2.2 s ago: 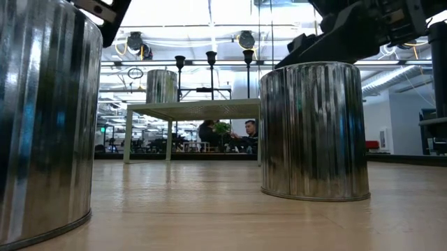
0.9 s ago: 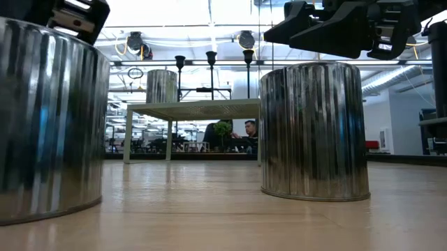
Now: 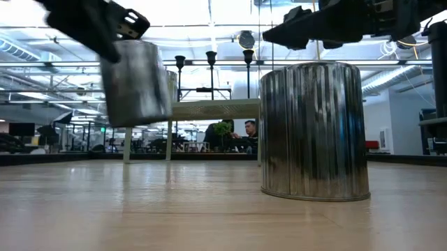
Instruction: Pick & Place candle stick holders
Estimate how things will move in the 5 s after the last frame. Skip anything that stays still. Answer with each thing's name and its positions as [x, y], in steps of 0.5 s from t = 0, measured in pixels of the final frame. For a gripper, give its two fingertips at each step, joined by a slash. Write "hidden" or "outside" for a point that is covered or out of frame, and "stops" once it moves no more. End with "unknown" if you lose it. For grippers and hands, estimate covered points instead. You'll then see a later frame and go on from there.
ribbed silver metal cup: [136, 84] [183, 57] [201, 78] [208, 84] [207, 86] [198, 86] stops
ribbed silver metal cup: [314, 132] [314, 132] [314, 132] [314, 132] [314, 132] [314, 132] [314, 132] [314, 132] [314, 132] [284, 95] [247, 49]
robot's left gripper: [135, 66]/[134, 66] [191, 29]/[191, 29] [208, 70]/[208, 70] [213, 69]/[213, 69] [209, 72]/[210, 71] [204, 65]/[205, 64] [190, 13]/[190, 11] outside outside stops
robot's right gripper: [286, 32]/[266, 38] [279, 12]/[261, 21] [279, 13]/[261, 22] [279, 14]/[261, 22] [279, 12]/[261, 23] [280, 11]/[262, 26] outside/[264, 14] [319, 61]/[283, 76] [367, 57]/[316, 79] [364, 96]/[337, 101] [286, 57]/[286, 57]

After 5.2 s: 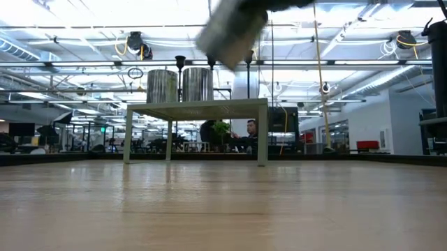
ribbed silver metal cup: [232, 31] [235, 47] [244, 74] [244, 77] [243, 81] stops
robot's left gripper: outside outside [163, 6]/[162, 3] [163, 6]/[162, 4] [163, 6]/[162, 4] [155, 10]/[154, 8] [142, 19]/[141, 16] [132, 56]/[132, 55] [131, 76]/[131, 75] [131, 81]/[130, 80] [130, 89]/[129, 89]
robot's right gripper: [243, 13]/[243, 13] [242, 44]/[242, 44] [245, 60]/[245, 60] [245, 64]/[244, 65] [237, 61]/[237, 62] [237, 39]/[236, 40] [280, 20]/[277, 23] [320, 42]/[318, 44] [335, 58]/[333, 60] [338, 67]/[335, 68] [342, 88]/[340, 90]

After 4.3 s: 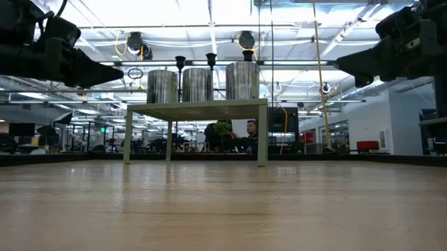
robot's left gripper: [131, 75]/[131, 74] [130, 89]/[129, 89] stops
robot's right gripper: [337, 63]/[335, 65] [339, 79]/[337, 80] [344, 94]/[342, 96] stops

